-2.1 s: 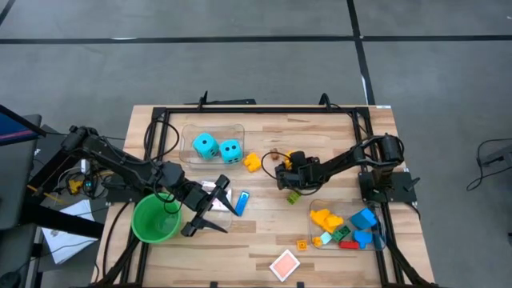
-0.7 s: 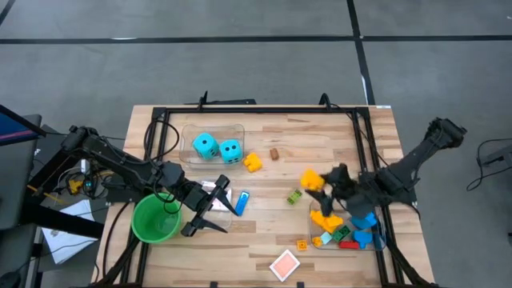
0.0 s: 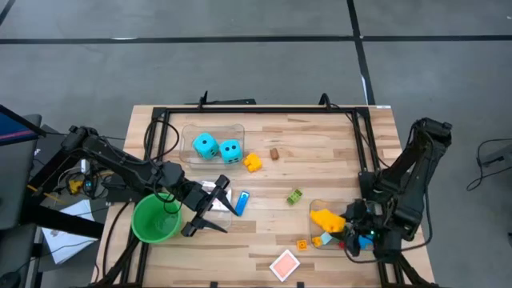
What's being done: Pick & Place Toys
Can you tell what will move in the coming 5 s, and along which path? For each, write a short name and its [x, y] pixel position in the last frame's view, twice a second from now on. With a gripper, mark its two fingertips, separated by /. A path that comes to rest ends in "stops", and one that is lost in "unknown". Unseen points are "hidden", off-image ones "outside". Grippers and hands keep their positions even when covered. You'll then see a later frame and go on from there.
large orange block: [332, 223] [332, 224] [327, 222] [325, 221] [318, 227] stops
robot's right gripper: [330, 233]/[334, 220] [331, 237]/[335, 224] [323, 230]/[328, 218] [323, 228]/[329, 215] [322, 227]/[330, 211] [318, 218]/[326, 201] [300, 190]/[312, 177] [280, 170]/[295, 161] [268, 159]/[283, 152] [269, 157]/[284, 151] [273, 155]/[281, 152]

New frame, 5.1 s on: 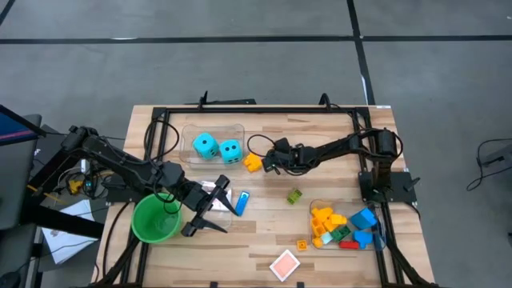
robot's right gripper: [274, 154]/[281, 151] [274, 154]/[280, 152] [287, 176]/[291, 172] [321, 210]/[325, 204] [336, 221]/[340, 215] [335, 227]/[340, 222] [335, 229]/[340, 223] [333, 228]/[339, 221] [332, 227]/[338, 218] [307, 206]/[313, 195] [295, 202]/[300, 183]

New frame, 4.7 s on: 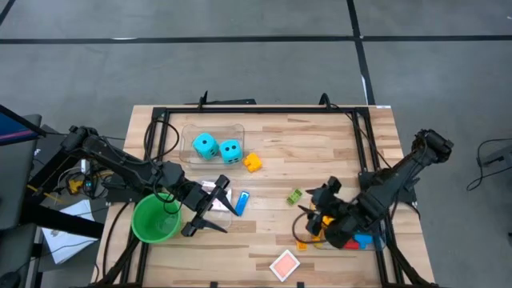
robot's right gripper: [298, 204]/[305, 191] [295, 201]/[296, 181] [295, 209]/[289, 192] [289, 204]/[284, 187] [290, 198]/[289, 180] [294, 206]/[288, 189] [296, 205]/[290, 189] [286, 205]/[282, 188] [295, 207]/[290, 191] [296, 204]/[292, 189] [291, 204]/[290, 198]

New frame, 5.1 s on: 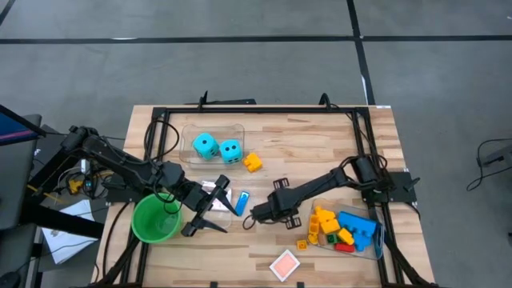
large orange block: [314, 225] hidden [314, 225] [314, 225] [314, 225] [314, 225] [314, 225] [315, 232] [316, 236] stops
small brown block: [322, 239] hidden hidden hidden hidden [322, 239] [322, 239] [325, 246] stops
robot's right gripper: [290, 205]/[288, 198] [288, 212]/[289, 204] [316, 214]/[320, 207] [318, 214]/[327, 204] [314, 203]/[328, 190] [320, 184]/[321, 183] [319, 186]/[319, 186] [316, 197]/[316, 197] [316, 201]/[316, 201] [300, 202]/[300, 202] [281, 224]/[283, 213]

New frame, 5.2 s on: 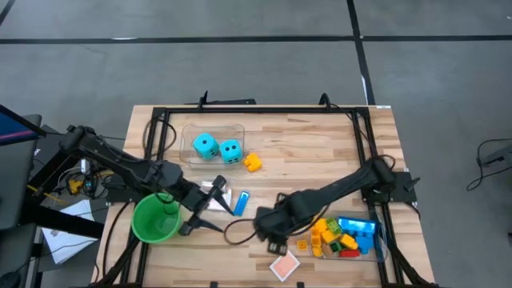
robot's left gripper: [236, 217]/[225, 233] [201, 223]/[189, 238] [203, 221]/[191, 236] [205, 218]/[194, 234] stops
robot's right gripper: [274, 236]/[277, 221] [279, 248]/[281, 233] [290, 246]/[292, 231] [304, 248]/[304, 234] [300, 252]/[300, 237] [305, 250]/[304, 236] [298, 248]/[298, 241] [284, 228]/[285, 221] [289, 220]/[291, 212] [317, 235]/[319, 227] [342, 234]/[346, 227]

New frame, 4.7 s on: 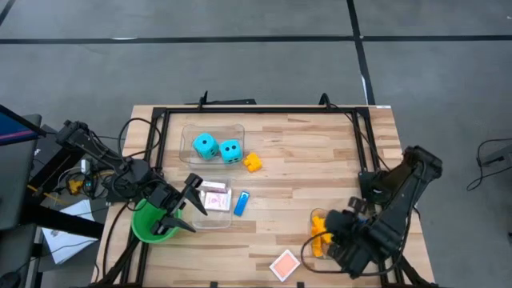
robot's left gripper: [207, 216]/[196, 231] [207, 216]/[196, 232] [207, 216]/[196, 232] [207, 216]/[196, 232] [207, 216]/[196, 231] [206, 215]/[195, 231] [206, 215]/[195, 231] [232, 188]/[230, 206] [271, 178]/[273, 194] [259, 185]/[260, 203] [253, 190]/[255, 206]
robot's right gripper: [331, 229]/[334, 221] [350, 235]/[354, 229] [361, 239]/[366, 234] [360, 240]/[367, 233] [355, 240]/[362, 233] [325, 211]/[329, 199] [314, 198]/[320, 187] stops

